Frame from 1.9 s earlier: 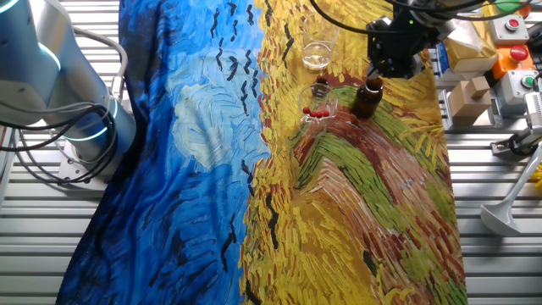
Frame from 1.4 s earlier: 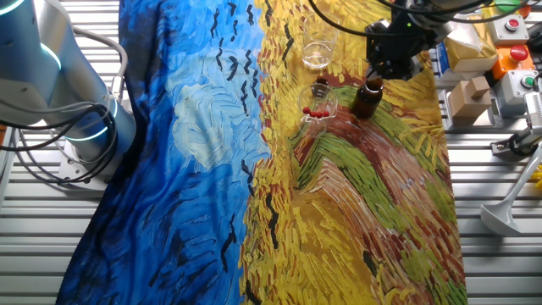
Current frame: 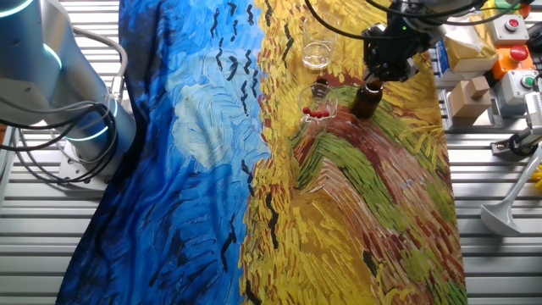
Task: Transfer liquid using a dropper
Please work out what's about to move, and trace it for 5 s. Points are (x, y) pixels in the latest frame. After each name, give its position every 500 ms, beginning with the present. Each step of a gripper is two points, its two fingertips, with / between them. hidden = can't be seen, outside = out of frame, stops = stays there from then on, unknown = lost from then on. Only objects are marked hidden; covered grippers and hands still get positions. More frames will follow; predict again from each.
glass dropper with red bulb: (368, 81) (368, 82) (368, 83) (368, 84) (367, 84) (367, 85) (367, 90) stops
gripper: (368, 82)/(368, 83) (367, 83)/(367, 83) (367, 83)/(367, 84) (367, 84)/(367, 85) (366, 85)/(367, 85) (366, 85)/(366, 86) (366, 86)/(367, 86) (363, 83)/(369, 90) stops

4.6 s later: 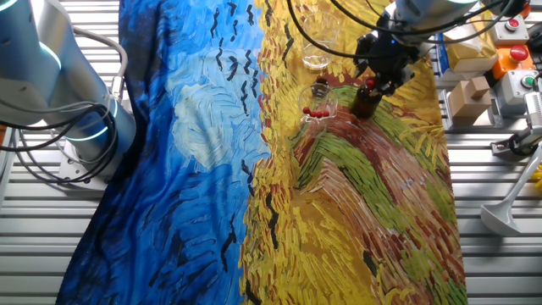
gripper: (359, 81)/(371, 94) (357, 79)/(369, 93) (345, 80)/(357, 94) (335, 80)/(347, 93) (346, 79)/(353, 87) (355, 79)/(361, 87) (355, 78)/(366, 91) stops

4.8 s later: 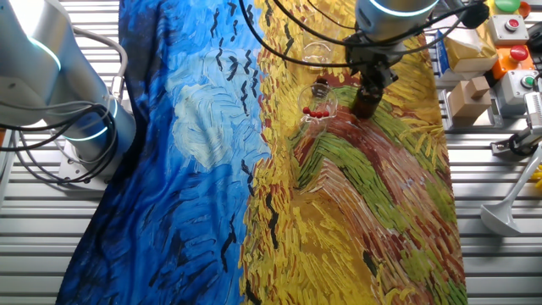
gripper: (355, 78)/(366, 92) (360, 79)/(371, 94) (362, 81)/(373, 95) (363, 82)/(373, 96) (364, 83)/(374, 97) stops

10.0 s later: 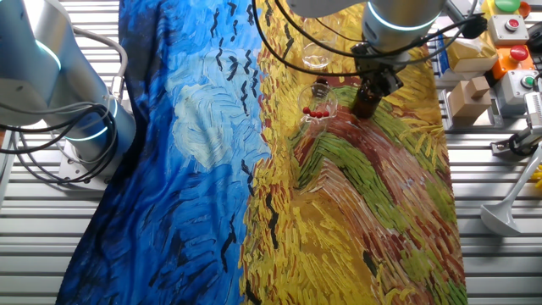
glass dropper with red bulb: (368, 92) (368, 92) (368, 92) (368, 90) (369, 88) (369, 83) (370, 78) (370, 75) (370, 74) (371, 68) (371, 63)
gripper: (365, 85)/(370, 92) (365, 85)/(370, 92) (368, 87)/(370, 89) (369, 86)/(371, 89) (369, 84)/(371, 87) (370, 79)/(372, 81) (371, 76)/(373, 79) (369, 72)/(372, 75) (369, 71)/(371, 74) (368, 66)/(370, 69) (369, 59)/(371, 61)

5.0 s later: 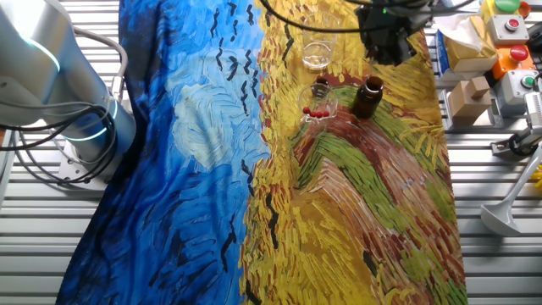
glass dropper with red bulb: (371, 63) (367, 56) (363, 51) (357, 47) (351, 42) (351, 43) (350, 44) (349, 40) (348, 37) (343, 30) (338, 24)
gripper: (369, 60)/(371, 63) (369, 52)/(370, 55) (363, 49)/(365, 52) (355, 42)/(357, 44) (352, 37)/(354, 40) (351, 39)/(353, 42) (350, 39)/(351, 42) (350, 39)/(352, 42) (347, 31)/(349, 34) (342, 21)/(343, 24) (338, 17)/(340, 20)

